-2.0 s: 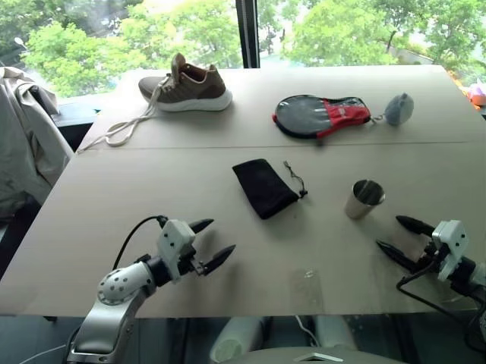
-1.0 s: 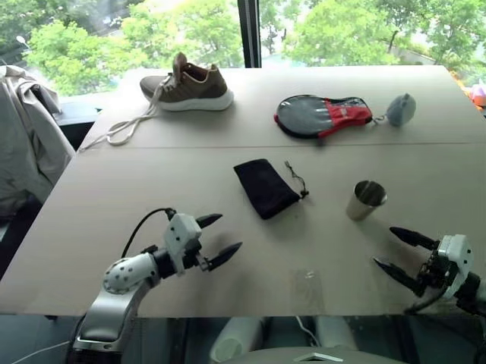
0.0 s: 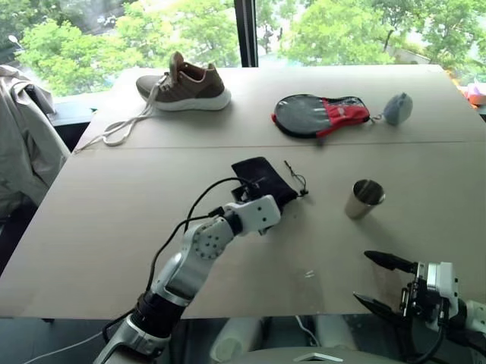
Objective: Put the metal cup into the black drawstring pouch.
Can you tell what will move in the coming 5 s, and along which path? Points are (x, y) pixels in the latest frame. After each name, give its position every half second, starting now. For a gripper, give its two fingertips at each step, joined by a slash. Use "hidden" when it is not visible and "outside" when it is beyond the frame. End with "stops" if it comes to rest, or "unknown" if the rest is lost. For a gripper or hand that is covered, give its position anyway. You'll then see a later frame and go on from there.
black drawstring pouch: (265, 186) (263, 178) (260, 169) (257, 160) (258, 158) (260, 155) (270, 152) (273, 151) (279, 147) (301, 142) (282, 123)
metal cup: (365, 199) (365, 199) (365, 199) (365, 199) (365, 199) (365, 199) (365, 199) (375, 205) (364, 186) (305, 146) hidden
left gripper: (265, 178)/(286, 205) (257, 169)/(279, 196) (247, 159)/(271, 185) (236, 149)/(262, 174) (243, 151)/(259, 166) (250, 155)/(254, 159) (257, 150)/(260, 154) (261, 146)/(265, 150) (264, 140)/(267, 144) (287, 136)/(290, 140) (302, 138)/(305, 142)
right gripper: (364, 253)/(352, 293) (365, 254)/(354, 294) (366, 253)/(355, 293) (368, 253)/(355, 292) (365, 224)/(349, 267) (362, 190)/(342, 238) (367, 185)/(352, 218) (371, 199)/(362, 232) (363, 190)/(357, 197) (302, 152)/(297, 162) (288, 139)/(284, 147)

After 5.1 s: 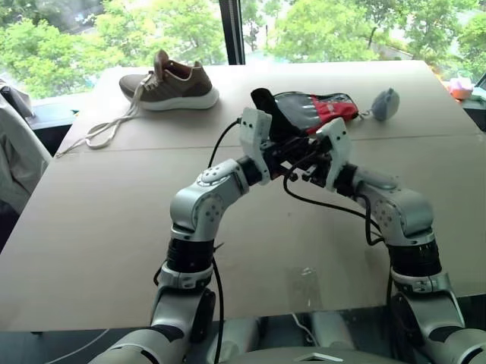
black drawstring pouch: (278, 120) (289, 107) (289, 121) (288, 130) (287, 111) (298, 118) (310, 125) (313, 141) (308, 164) (303, 187) (296, 199)
left gripper: (305, 138)/(308, 142) (309, 136)/(311, 140) (313, 139)/(315, 143) (319, 137)/(320, 141) (315, 139)/(317, 144) (318, 144)/(320, 149) (321, 150)/(323, 155) (315, 154)/(316, 159) (302, 170)/(303, 175) (290, 186)/(290, 191) (277, 193)/(279, 201)
right gripper: (285, 136)/(282, 144) (307, 113)/(303, 120) (309, 127)/(306, 135) (300, 139)/(296, 145) (305, 126)/(301, 133) (309, 130)/(306, 137) (313, 133)/(310, 140) (318, 141)/(315, 147) (336, 154)/(332, 159) (354, 167)/(350, 172) (360, 182)/(356, 186)

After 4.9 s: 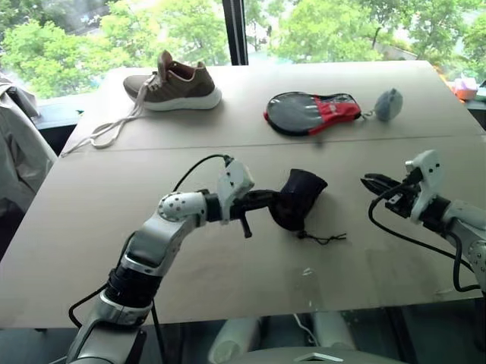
black drawstring pouch: (298, 199) (291, 199) (290, 199) (289, 199) (289, 199) (287, 199) (282, 146) (300, 137) (291, 145) (281, 148) (278, 149)
left gripper: (279, 193)/(279, 199) (270, 192)/(276, 209) (237, 191)/(245, 217) (226, 225)/(227, 256) (229, 221)/(227, 256) (238, 196)/(239, 227) (274, 112)/(285, 138) (295, 79)/(309, 102) (305, 84)/(311, 95) (305, 96)/(309, 103) (300, 111)/(303, 118)
right gripper: (364, 175)/(360, 179) (340, 207)/(339, 212) (325, 216)/(327, 230) (312, 215)/(320, 250) (313, 224)/(313, 230) (317, 182)/(319, 187) (319, 65)/(317, 73) (306, 30)/(304, 39) (294, 35)/(293, 45) (301, 23)/(299, 33) (319, 20)/(317, 28)

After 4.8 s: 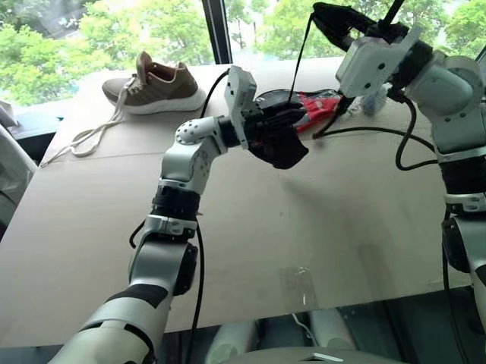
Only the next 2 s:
black drawstring pouch: (279, 144) (276, 156) (273, 168) (260, 212) (265, 210)
left gripper: (303, 105)/(306, 111) (297, 120)/(300, 127) (287, 136)/(290, 143) (216, 197)/(225, 222) (190, 207)/(208, 231)
right gripper: (314, 5)/(311, 14) (328, 41)/(326, 49) (325, 123)/(323, 129) (345, 182)/(336, 199) (364, 201)/(357, 221)

